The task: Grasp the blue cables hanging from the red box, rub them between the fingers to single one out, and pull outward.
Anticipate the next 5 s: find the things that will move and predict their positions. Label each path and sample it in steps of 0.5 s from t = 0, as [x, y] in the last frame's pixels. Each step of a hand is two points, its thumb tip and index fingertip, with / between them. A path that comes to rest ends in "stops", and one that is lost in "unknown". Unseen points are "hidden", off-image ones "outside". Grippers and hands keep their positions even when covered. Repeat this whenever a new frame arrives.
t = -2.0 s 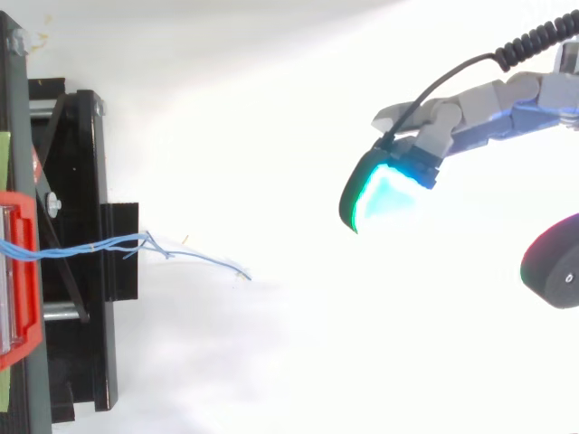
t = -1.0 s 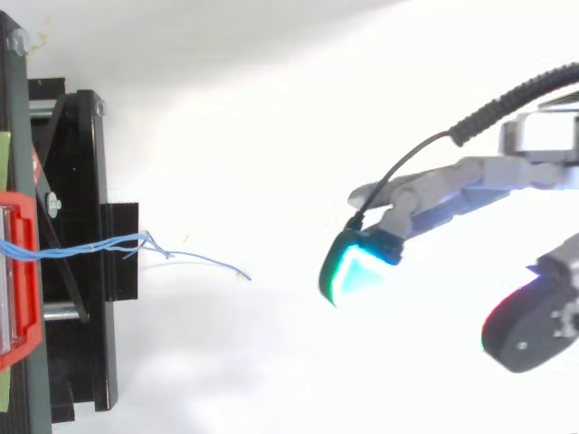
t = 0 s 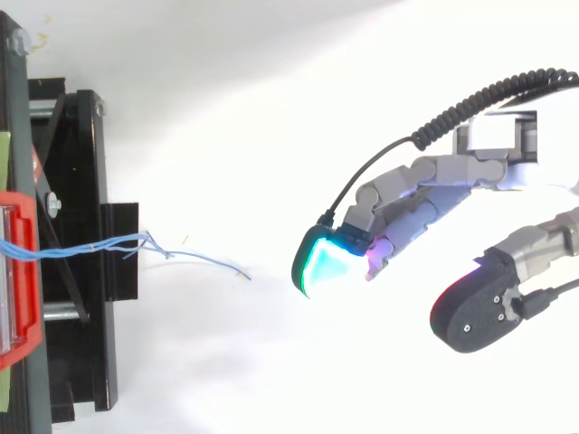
blue cable bundle: [107, 246] [107, 246] [107, 246] [107, 246] [107, 246] [107, 246] [107, 246] [107, 246] [107, 246] [103, 265] [101, 281]
robot hand: [429, 311]/[323, 290] [421, 303]/[312, 280] [399, 286]/[294, 265] [373, 267]/[274, 248] [347, 248]/[255, 232] [326, 222]/[237, 205] [277, 204]/[198, 186] [195, 206]/[129, 187] [156, 232]/[95, 209] [161, 305]/[100, 277] [158, 343]/[95, 314]

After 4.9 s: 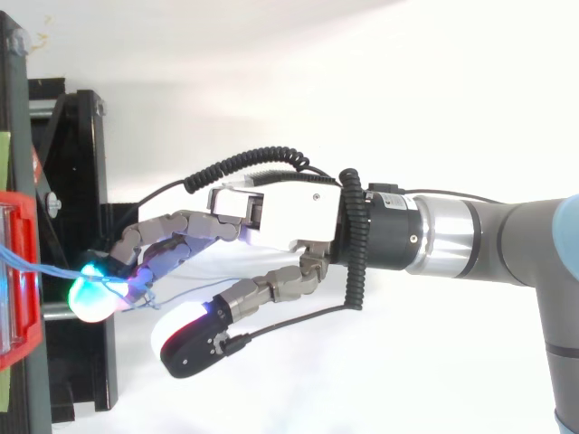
blue cable bundle: [100, 280] [101, 284] [103, 284] [105, 273] [106, 270] [108, 268] [110, 266] [110, 259] [110, 253] [110, 247] [110, 245]
robot hand: [158, 344]/[92, 312] [155, 343]/[106, 321] [135, 345]/[97, 326] [126, 327]/[95, 310] [126, 315]/[101, 302] [128, 306]/[110, 297] [129, 297]/[119, 291] [128, 287]/[120, 285] [127, 277]/[121, 280] [126, 268]/[122, 274] [122, 267]/[118, 270]

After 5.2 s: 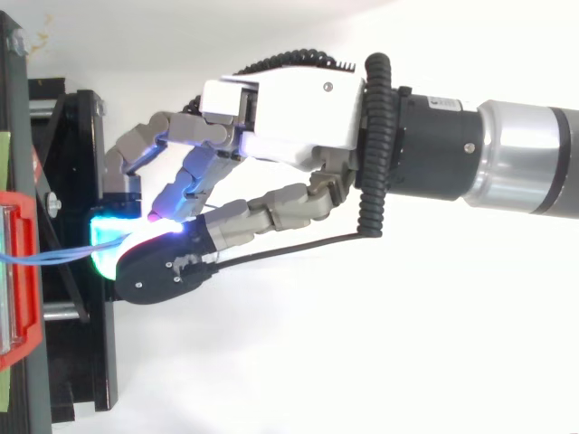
blue cable bundle: [109, 244] [111, 243] [113, 242] [114, 234] [114, 226] [116, 227] [119, 220] [129, 230] [142, 243] [140, 239] [149, 227]
robot hand: [120, 267]/[117, 269] [124, 265]/[120, 267] [127, 263]/[124, 265] [126, 250]/[126, 253] [126, 237]/[129, 240] [135, 248]/[131, 242] [129, 229]/[132, 240] [152, 242]/[152, 242] [183, 263]/[177, 246] [186, 266]/[178, 248] [180, 240]/[182, 242]

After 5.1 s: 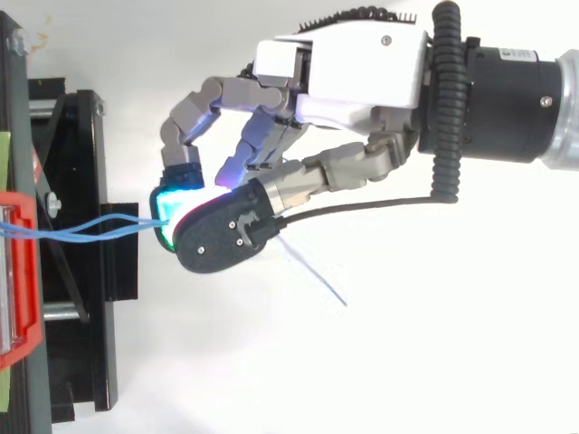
blue cable bundle: [151, 224] [150, 230] [150, 232] [149, 235] [150, 237] [155, 236] [157, 236] [157, 237] [157, 238] [157, 233] [159, 230]
robot hand: [178, 235]/[183, 241] [202, 252]/[198, 247] [211, 263]/[207, 253] [212, 261]/[209, 256] [212, 261]/[211, 257] [217, 267]/[215, 259] [224, 277]/[218, 261] [226, 277]/[218, 259] [228, 276]/[217, 256] [232, 278]/[215, 253] [221, 251]/[218, 249]

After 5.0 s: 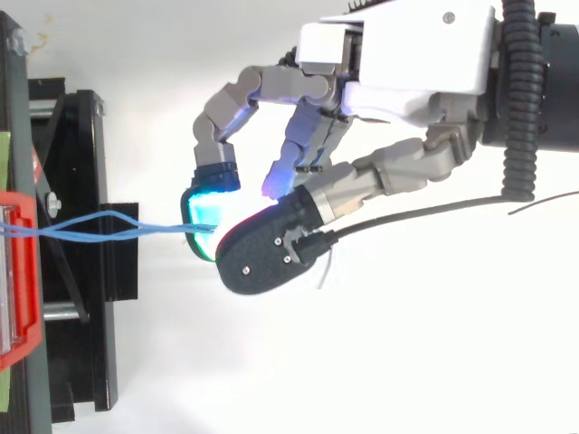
blue cable bundle: [159, 230] [158, 235] [160, 236] [163, 232] [163, 231] [164, 237] [160, 226] [160, 216] [160, 216] [160, 216] [158, 207]
robot hand: [221, 251]/[218, 249] [233, 278]/[221, 251] [252, 297]/[223, 254] [232, 273]/[223, 251] [219, 253]/[222, 250] [227, 270]/[221, 253] [222, 243]/[220, 238] [218, 222]/[218, 226] [223, 229]/[217, 225] [228, 235]/[216, 224] [209, 188]/[211, 208]

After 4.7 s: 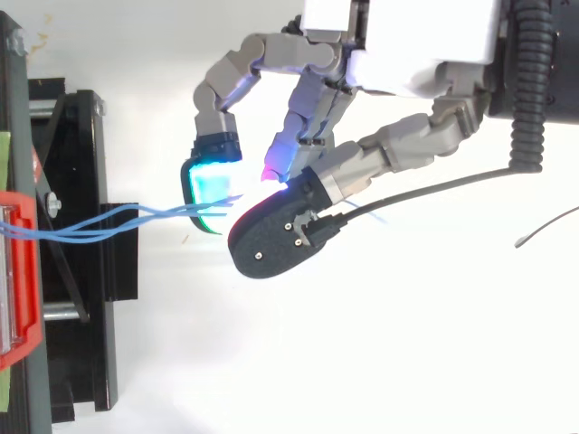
blue cable bundle: [163, 214] [155, 199] [149, 180] [156, 191] [159, 205] [162, 216] [167, 225] [170, 226] [171, 225] [168, 229] [166, 231]
robot hand: [230, 237]/[217, 222] [201, 171]/[207, 198] [204, 176]/[201, 181] [228, 213]/[211, 185] [243, 232]/[223, 195] [249, 236]/[223, 206] [260, 253]/[227, 220] [257, 256]/[233, 232] [258, 250]/[242, 234] [273, 262]/[248, 242] [284, 268]/[252, 246]

